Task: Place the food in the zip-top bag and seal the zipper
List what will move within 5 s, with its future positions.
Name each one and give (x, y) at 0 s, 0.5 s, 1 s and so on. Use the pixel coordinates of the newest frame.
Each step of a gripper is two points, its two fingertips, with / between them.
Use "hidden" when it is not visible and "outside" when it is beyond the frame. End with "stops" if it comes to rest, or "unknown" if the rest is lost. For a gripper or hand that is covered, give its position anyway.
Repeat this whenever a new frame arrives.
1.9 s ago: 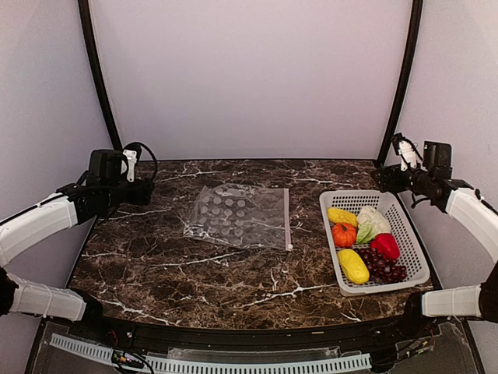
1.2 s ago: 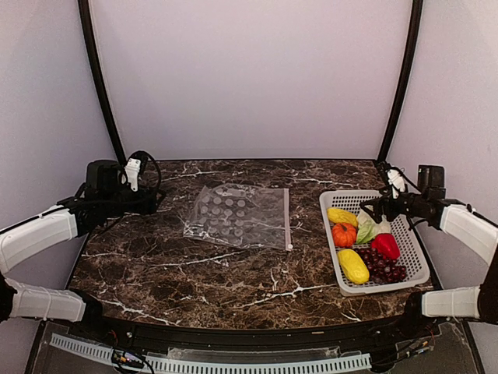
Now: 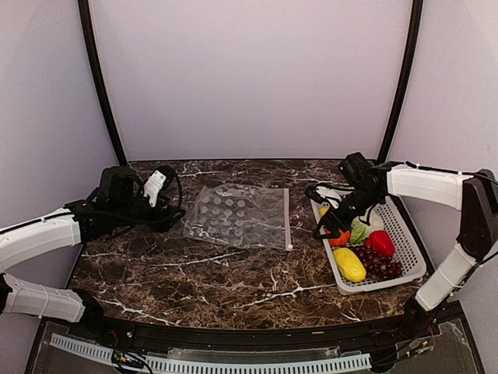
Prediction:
clear zip-top bag: (240, 217) (240, 217) (240, 217) (239, 217) (233, 213) (205, 187) (206, 147) (208, 112) (218, 114) (225, 121) (232, 140)
white perforated basket: (367, 241) (351, 230) (346, 220) stops
white cauliflower: (365, 224) (336, 211) (325, 209) stops
red bell pepper: (380, 243) (363, 225) (352, 214) stops
yellow corn cob: (334, 216) (311, 218) (307, 223) stops
small orange pumpkin: (338, 234) (325, 233) stops
smooth yellow mango: (349, 264) (352, 255) (359, 244) stops
bunch of purple grapes: (377, 263) (370, 243) (365, 227) stops
robot's left gripper: (170, 201)/(185, 213) (169, 199)/(184, 210) (174, 201)/(189, 211) (177, 206)/(198, 206) (187, 215)/(190, 214) (155, 164)/(156, 164) (150, 137)/(150, 137) (160, 106)/(160, 106) (165, 106)/(165, 106) (171, 114)/(171, 114) (161, 143)/(176, 139)
robot's right gripper: (315, 237)/(323, 226) (312, 241)/(314, 233) (328, 245)/(329, 239) (331, 244)/(334, 221) (325, 229)/(328, 207) (311, 190)/(319, 177) (293, 172)/(298, 168) (281, 167)/(286, 166) (276, 146)/(276, 145) (277, 145)/(277, 145) (283, 153)/(283, 153)

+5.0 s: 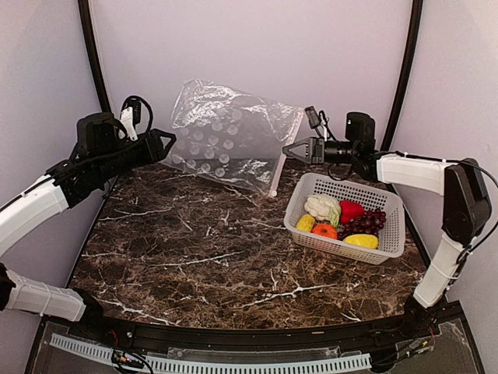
clear zip-top bag: (231, 138) (248, 182) (247, 195) (243, 196) (241, 194) (238, 192) (233, 181) (239, 176) (243, 181) (245, 185) (248, 186)
robot's left gripper: (161, 142)/(176, 138) (217, 183)/(239, 191) (249, 186)/(273, 193) (250, 190)/(272, 198) (254, 189)/(271, 197) (258, 192)/(259, 193) (247, 168)/(248, 168) (256, 163)/(257, 163) (253, 164)/(259, 165) (257, 168)/(279, 172) (253, 177)/(274, 182)
robot's right gripper: (283, 151)/(283, 151) (275, 181)/(275, 181) (269, 187)/(269, 187) (270, 187)/(271, 189) (269, 187)/(271, 189) (270, 184)/(273, 188) (284, 167)/(291, 174) (266, 153)/(274, 160) (270, 171)/(270, 171) stops

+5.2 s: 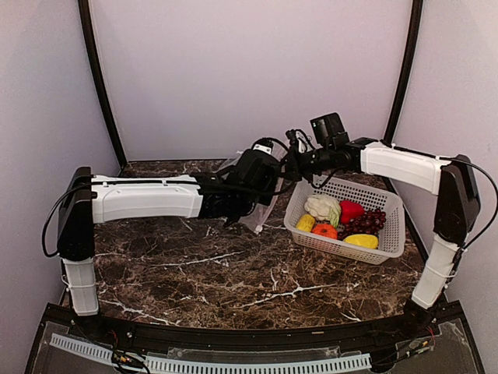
clear zip-top bag: (249, 187) (245, 189) (232, 187) (220, 186) (218, 188) (219, 192) (219, 192) (219, 192) (218, 192) (223, 186) (229, 178)
white cauliflower: (322, 209) (322, 209) (322, 209) (322, 209) (322, 209) (322, 209) (322, 208) (321, 204) (319, 189) (301, 176) (283, 163)
robot's left gripper: (250, 174)/(269, 180) (249, 174)/(253, 176) (230, 166)/(230, 166) (217, 170)/(218, 171) (219, 176)/(220, 177) (221, 181)/(222, 182) (221, 182)/(222, 182) (221, 182)/(222, 182) (219, 183)/(220, 184) (230, 173)/(230, 173) (242, 159)/(242, 159)
robot's right gripper: (271, 173)/(272, 173) (278, 185)/(278, 185) (277, 174)/(282, 175) (280, 177)/(284, 167) (310, 201)/(317, 187) (320, 215)/(330, 191) (321, 221)/(329, 197) (322, 213)/(327, 198) (319, 196)/(327, 182) (293, 162)/(297, 154) (275, 149)/(274, 151)

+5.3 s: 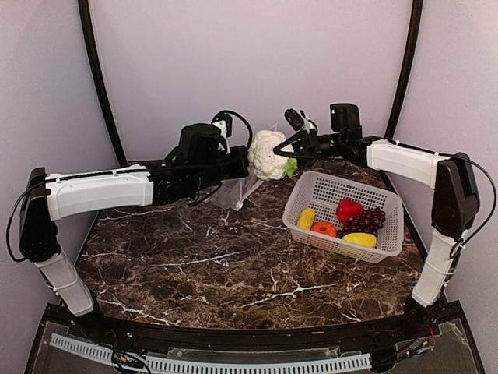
clear zip-top bag: (233, 173) (233, 174) (234, 179) (236, 180) (229, 184) (222, 189) (208, 192) (200, 194) (201, 193) (203, 194) (207, 193)
white cauliflower: (271, 155) (275, 159) (274, 171) (270, 175) (254, 184) (238, 193) (218, 198) (197, 202) (184, 208) stops
robot's left gripper: (249, 156)/(249, 156) (251, 154)/(252, 154) (258, 156)/(259, 156) (259, 163)/(260, 163) (266, 166)/(267, 166) (245, 164)/(245, 164) (213, 129)/(214, 129) (213, 172)/(213, 172) (216, 165)/(216, 164) stops
robot's right gripper: (275, 152)/(273, 159) (279, 158)/(278, 166) (274, 163)/(274, 172) (273, 166)/(275, 181) (273, 160)/(279, 180) (295, 134)/(297, 157) (303, 141)/(307, 148) (252, 199)/(257, 200) (240, 198)/(247, 199) (244, 206)/(245, 206) (253, 192)/(257, 192)

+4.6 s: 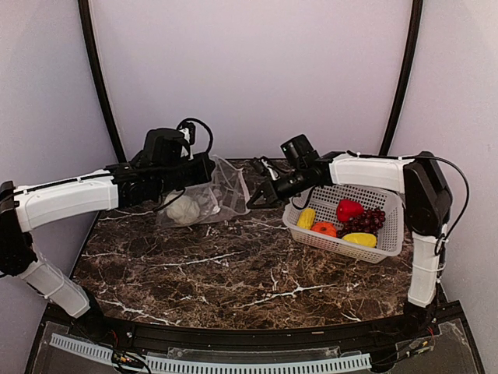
red bell pepper: (349, 210) (349, 210) (349, 210) (349, 210) (349, 210) (349, 210) (349, 210) (349, 211) (349, 212) (344, 203) (310, 160)
robot's right gripper: (249, 206)/(249, 206) (269, 181)/(273, 180) (320, 172)/(326, 163) (332, 185)/(338, 174) (333, 198)/(341, 184) (343, 207)/(352, 193) (351, 211)/(357, 196) (348, 216)/(355, 197) (342, 221)/(348, 198) (335, 212)/(342, 193) (304, 166)/(313, 148)

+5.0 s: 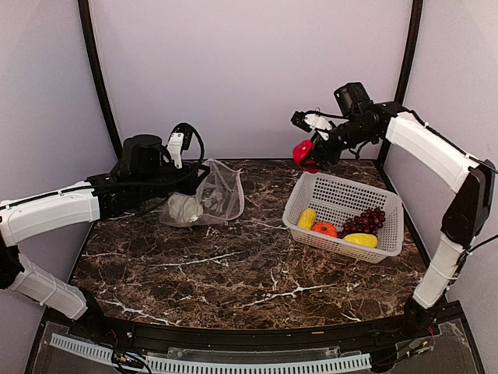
clear zip-top bag: (204, 195) (204, 195) (203, 195) (201, 195) (200, 196) (201, 199) (206, 205) (208, 201) (203, 206) (204, 204) (208, 196)
white cauliflower: (185, 209) (185, 209) (184, 209) (184, 209) (183, 209) (186, 214) (198, 228) (211, 230) (202, 235) (199, 233) (207, 226)
red bell pepper: (307, 156) (262, 161) (233, 176) (210, 202) (200, 217) (199, 216) (199, 211) (206, 212) (211, 215) (216, 211) (223, 203)
robot's left gripper: (209, 170)/(209, 170) (208, 169)/(208, 169) (206, 168)/(206, 169) (204, 167)/(205, 167) (203, 166)/(204, 166) (203, 166)/(204, 166) (202, 166)/(203, 166) (188, 157)/(189, 157) (192, 157)/(192, 157) (196, 158)/(196, 158) (191, 154)/(192, 155)
robot's right gripper: (301, 164)/(309, 147) (250, 170)/(247, 156) (229, 183)/(228, 171) (213, 183)/(221, 167) (218, 193)/(220, 170) (230, 221)/(227, 202) (220, 204)/(219, 204) (211, 193)/(211, 192) (214, 197)/(214, 195) (222, 204)/(219, 185) (277, 157)/(283, 125)

